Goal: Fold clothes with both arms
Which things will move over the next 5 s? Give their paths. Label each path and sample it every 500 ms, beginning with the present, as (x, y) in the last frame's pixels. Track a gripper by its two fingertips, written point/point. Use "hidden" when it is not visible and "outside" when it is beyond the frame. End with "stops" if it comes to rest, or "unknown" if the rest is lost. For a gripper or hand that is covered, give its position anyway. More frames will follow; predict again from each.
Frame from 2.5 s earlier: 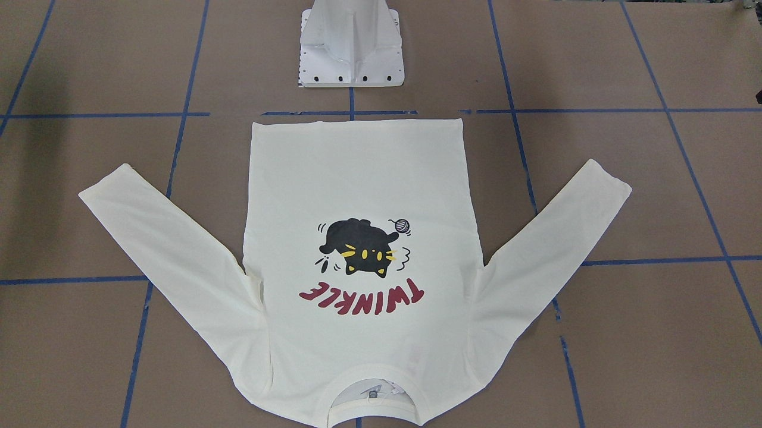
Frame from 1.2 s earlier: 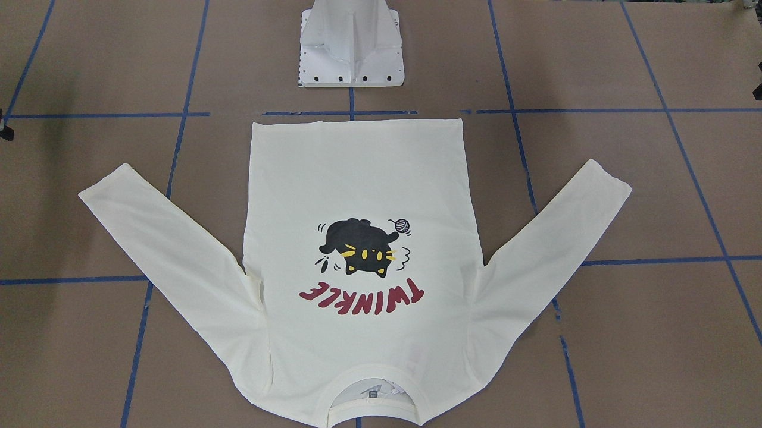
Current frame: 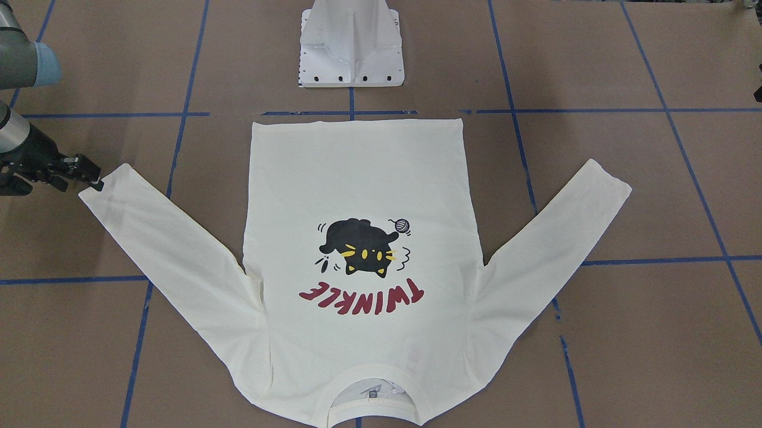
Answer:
cream long-sleeve shirt: (360, 272) (360, 272) (360, 272) (369, 272) (378, 272) (391, 271) stops
robot's left gripper: outside/(756, 100) outside/(756, 101) outside/(756, 101) outside/(756, 100) outside/(756, 100) outside/(755, 101) outside/(729, 109) (705, 157)/(667, 152) (659, 188)/(624, 188) (636, 189)/(611, 189) (621, 189)/(617, 189)
robot's right gripper: (101, 188)/(67, 189) (106, 196)/(76, 196) (95, 195)/(81, 195) (100, 187)/(100, 187) (214, 202)/(213, 202) (404, 203)/(403, 203) (496, 202)/(481, 202) (475, 195)/(431, 194) (334, 191)/(296, 189) (297, 186)/(260, 185) (296, 186)/(259, 185)

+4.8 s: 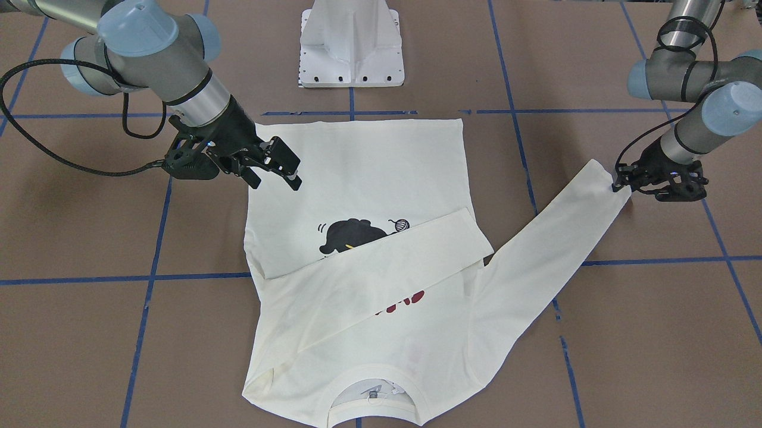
cream long-sleeve shirt: (398, 271) (393, 272) (385, 272) (370, 270) stops
robot's left gripper: (629, 189)/(612, 189) (610, 186)/(609, 186) (508, 186)/(507, 186) (317, 209)/(316, 210) (281, 214)/(265, 214) (385, 206)/(352, 205) (438, 201)/(405, 198) (443, 205)/(411, 204) (443, 206)/(411, 204) (443, 206)/(410, 204) (436, 182)/(405, 184)
robot's right gripper: (297, 186)/(259, 185) (295, 186)/(258, 185) (224, 179)/(187, 179) (102, 174)/(60, 181) (84, 175)/(41, 181) (172, 166)/(134, 169) (266, 134)/(234, 132) (280, 127)/(251, 121) (264, 131)/(249, 127) (250, 130)/(250, 130) (254, 123)/(254, 123)

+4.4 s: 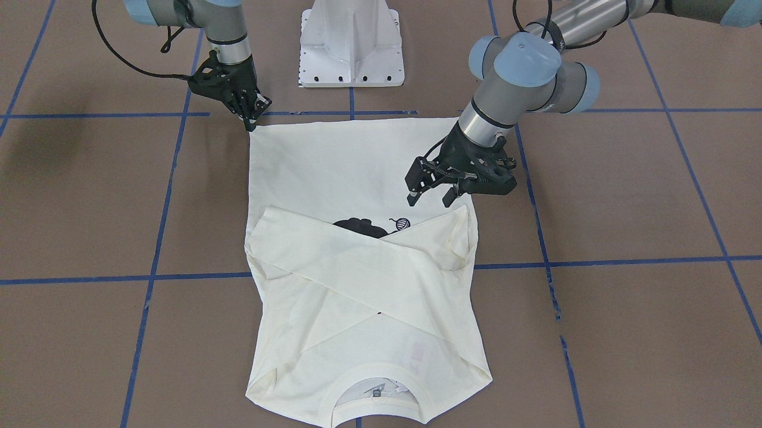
cream long-sleeve shirt: (366, 270) (366, 270) (366, 270) (366, 270) (366, 270) (366, 270) (366, 270) (364, 267) (357, 247) (350, 226) (348, 229)
robot's left gripper: (443, 206)/(411, 204) (438, 193)/(405, 193) (443, 146)/(415, 151) (451, 127)/(429, 135) (461, 125)/(442, 133) (467, 118)/(448, 126) (465, 116)/(449, 123) (459, 118)/(452, 121) (452, 115)/(451, 115) (441, 84)/(441, 84) (436, 64)/(436, 65)
robot's right gripper: (253, 131)/(248, 130) (253, 125)/(253, 125) (256, 121)/(255, 121) (256, 121)/(255, 121) (256, 121)/(255, 121) (255, 122)/(255, 122) (254, 122)/(254, 122) (253, 123)/(253, 123) (250, 124)/(250, 124) (240, 92)/(240, 92) (230, 78)/(230, 78)

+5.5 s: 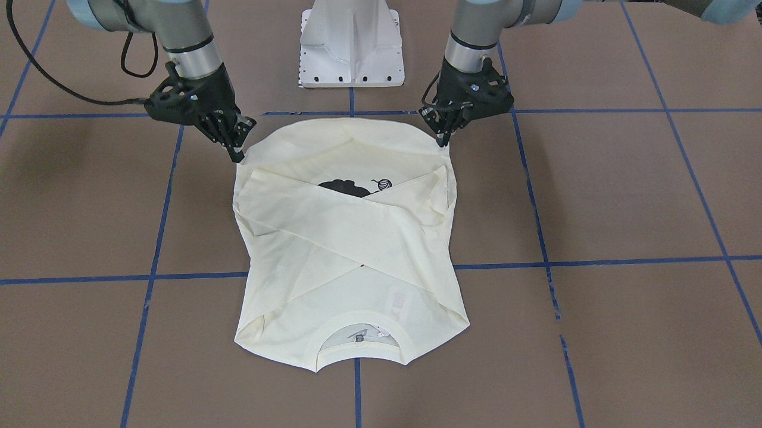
cream long-sleeve shirt: (348, 241) (349, 265) (351, 275) (353, 284) (354, 287) (354, 287) (354, 287) (354, 287) (353, 286) (334, 271) (316, 257)
robot's left gripper: (440, 143)/(440, 144) (465, 240)/(465, 240) (488, 300)/(487, 300) (491, 311)/(488, 312) (503, 306)/(482, 312) (495, 299)/(476, 303) stops
robot's right gripper: (239, 158)/(238, 158) (220, 268)/(220, 268) (222, 327)/(222, 326) (223, 339)/(220, 338) (243, 304)/(219, 296) (258, 236)/(230, 229) (255, 213)/(228, 203) (246, 229)/(221, 217) (246, 227)/(223, 215) (237, 221)/(229, 216) (220, 192)/(220, 192)

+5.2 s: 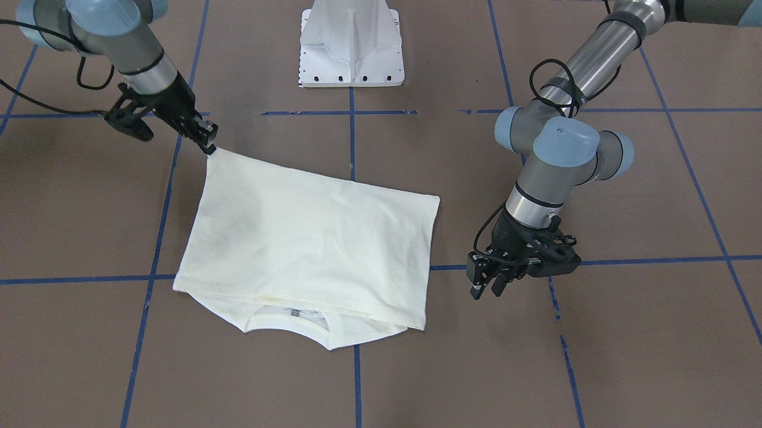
cream long-sleeve shirt: (308, 251) (279, 184) (261, 140) (261, 140) (261, 140) (261, 140) (278, 168) (300, 203) (321, 237) (327, 244) (333, 251)
robot's left gripper: (494, 295)/(475, 297) (477, 283)/(457, 284) (436, 225)/(417, 226) (386, 159)/(367, 163) (375, 151)/(357, 155) (374, 157)/(358, 160) (371, 165)/(367, 166) (391, 201)/(390, 201) (413, 306)/(411, 307) (429, 301)/(410, 304) (437, 269)/(418, 271)
robot's right gripper: (211, 149)/(211, 149) (222, 31)/(222, 31) (235, 27)/(214, 24) (214, 95)/(183, 86) (199, 127)/(168, 118) (197, 131)/(165, 122) (199, 131)/(167, 122) (204, 132)/(172, 124) (241, 135)/(207, 129) (259, 139)/(224, 134) (279, 158)/(247, 150)

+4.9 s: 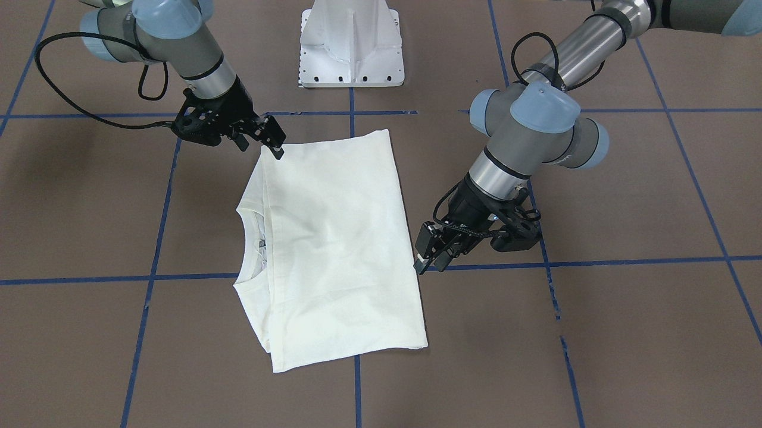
robot's left gripper: (437, 270)/(418, 272) (435, 265)/(417, 267) (435, 265)/(416, 267) (435, 265)/(416, 267) (435, 265)/(416, 267) (436, 264)/(418, 267) (428, 214)/(411, 215) (398, 146)/(381, 149) (398, 141)/(382, 145) (395, 142)/(384, 145) (395, 137)/(394, 137)
robot's right gripper: (279, 156)/(247, 149) (275, 162)/(245, 154) (271, 163)/(247, 156) (271, 164)/(248, 157) (270, 163)/(251, 157) (265, 159)/(264, 159) (271, 149)/(270, 149) (271, 147)/(269, 146) stops

